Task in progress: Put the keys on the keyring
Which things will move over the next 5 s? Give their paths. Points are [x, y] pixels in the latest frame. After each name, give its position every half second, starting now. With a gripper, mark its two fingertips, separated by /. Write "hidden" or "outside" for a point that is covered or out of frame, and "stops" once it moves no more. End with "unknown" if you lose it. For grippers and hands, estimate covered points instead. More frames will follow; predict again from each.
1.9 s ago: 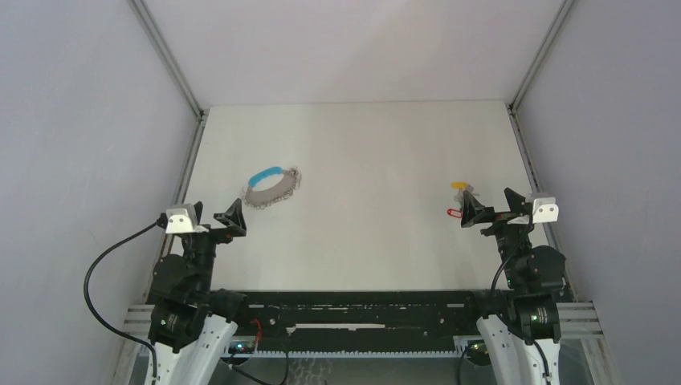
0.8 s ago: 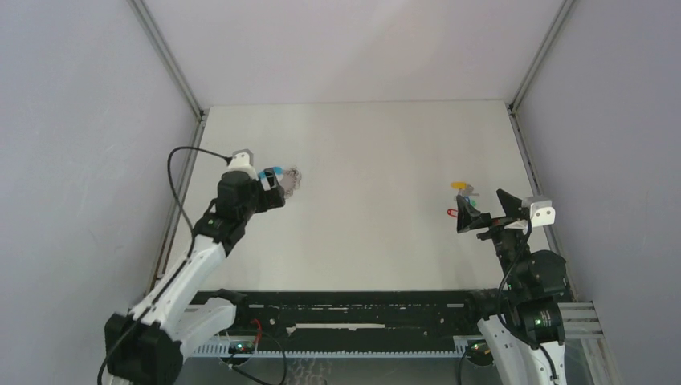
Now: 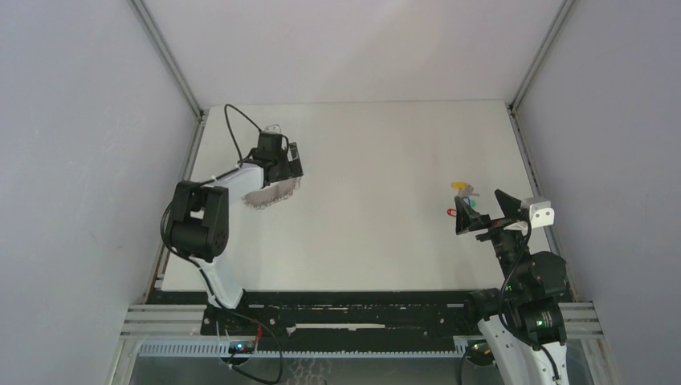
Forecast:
metal keyring holder with blue handle: [271, 187] [278, 186] [315, 205] [330, 225] stops
robot's left gripper: [274, 177]/[298, 171] [288, 181]/[305, 177] [326, 202]/[340, 205] [321, 226]/[337, 233] [303, 232]/[324, 233] [300, 236]/[319, 234] [306, 231]/[320, 230] [304, 225]/[318, 224] [300, 226]/[316, 225] [303, 228]/[317, 227] [305, 230]/[318, 230]
robot's right gripper: [457, 196]/[495, 189] [457, 196]/[495, 189] [457, 196]/[494, 189] [444, 198]/[478, 189] [403, 210]/[430, 200] [369, 226]/[386, 214] [354, 240]/[366, 229] [328, 257]/[335, 245] [343, 231]/[351, 222] [352, 235]/[357, 229] [347, 235]/[351, 230]

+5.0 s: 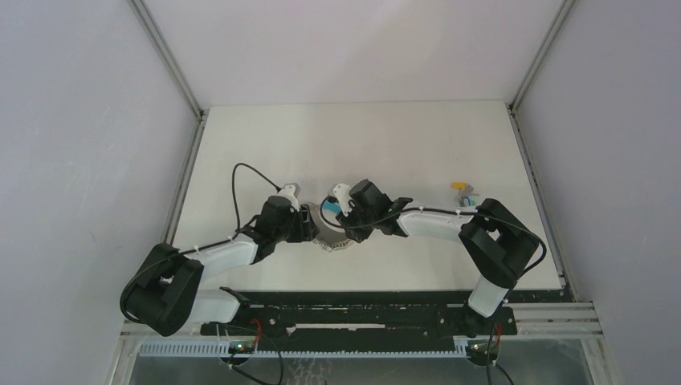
metal keyring holder with blue handle: [331, 227] [331, 229] [331, 229] [331, 229] [331, 229] [332, 225] [336, 226] [342, 218] [342, 216] [344, 227] [350, 234]
robot's left gripper: [305, 230]/[318, 230] [306, 230]/[320, 229] [307, 230]/[320, 229] [307, 230]/[320, 230] [307, 230]/[320, 230] [307, 224]/[320, 224] [309, 216]/[323, 219] [326, 210]/[337, 219] [330, 209]/[339, 220] [338, 217]/[342, 224] [341, 215]/[345, 223]
robot's right gripper: [347, 236]/[351, 230] [344, 245]/[346, 242] [346, 239]/[348, 236] [343, 242]/[344, 239] [345, 241]/[346, 241] [345, 233]/[345, 232] [352, 228]/[353, 227] [356, 213]/[356, 213] [345, 211]/[345, 211] [344, 215]/[344, 214] [353, 217]/[353, 216]

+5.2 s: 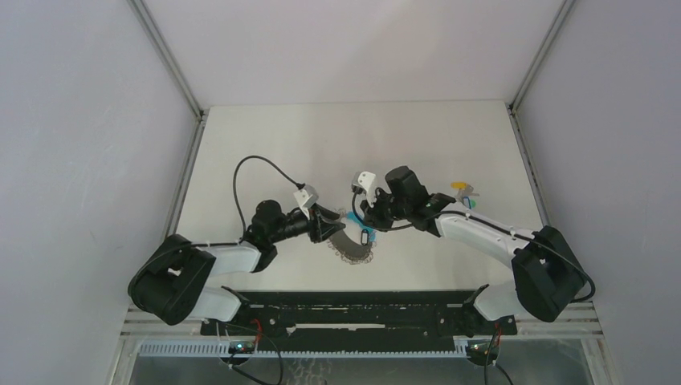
metal keyring holder with blue handle: [352, 237] [352, 237] [352, 237] [350, 235] [343, 230] [339, 221] [335, 227] [330, 231] stops
robot's left gripper: [340, 216]/[345, 224] [339, 225]/[345, 232] [337, 225]/[343, 231] [336, 227]/[343, 233] [334, 232]/[340, 238] [330, 220]/[340, 234] [335, 214]/[344, 231] [344, 215]/[349, 226] [349, 221]/[351, 227] [351, 224]/[351, 226] [350, 227]/[350, 227]
robot's right gripper: [363, 222]/[364, 220] [364, 249]/[368, 243] [368, 255]/[372, 251] [372, 252]/[372, 252] [365, 242]/[365, 241] [358, 220]/[358, 219] [356, 221]/[356, 221] [354, 225]/[354, 225] stops

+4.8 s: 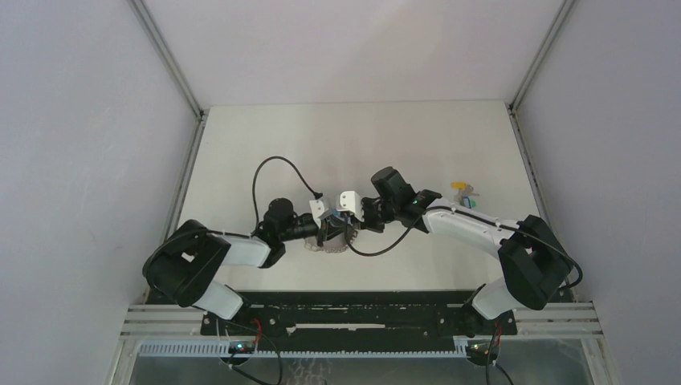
key with red tag: hidden hidden hidden [459, 214] [459, 214] [459, 214] [459, 214] [458, 212] [439, 213] [421, 227] [405, 229]
robot's right gripper: [353, 227]/[353, 226] [357, 220]/[359, 212] [381, 197]/[405, 179] [397, 183]/[426, 177] [423, 189]/[448, 191] [447, 199]/[466, 203] [460, 208]/[469, 210] [463, 211]/[464, 211] [437, 207]/[437, 207] [419, 227]/[420, 227] [414, 230]/[414, 230]

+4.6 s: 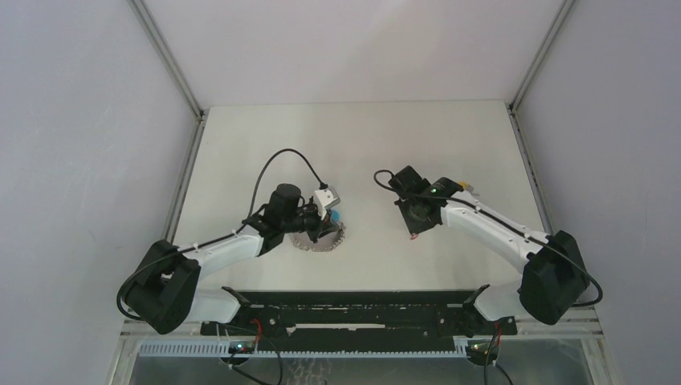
key with red tag: [415, 231] [401, 228] [388, 224] [387, 225] [385, 225] [385, 225] [385, 225] [385, 225] [384, 227] stops
robot's right gripper: [418, 229]/[419, 229] [405, 226]/[406, 225] [390, 219]/[390, 219] [390, 220]/[390, 220] [384, 217]/[386, 216] [387, 220]/[391, 218] [382, 217]/[385, 216] [382, 216]/[383, 215] [384, 219]/[385, 219] [384, 218]/[384, 218] [383, 228]/[384, 227]

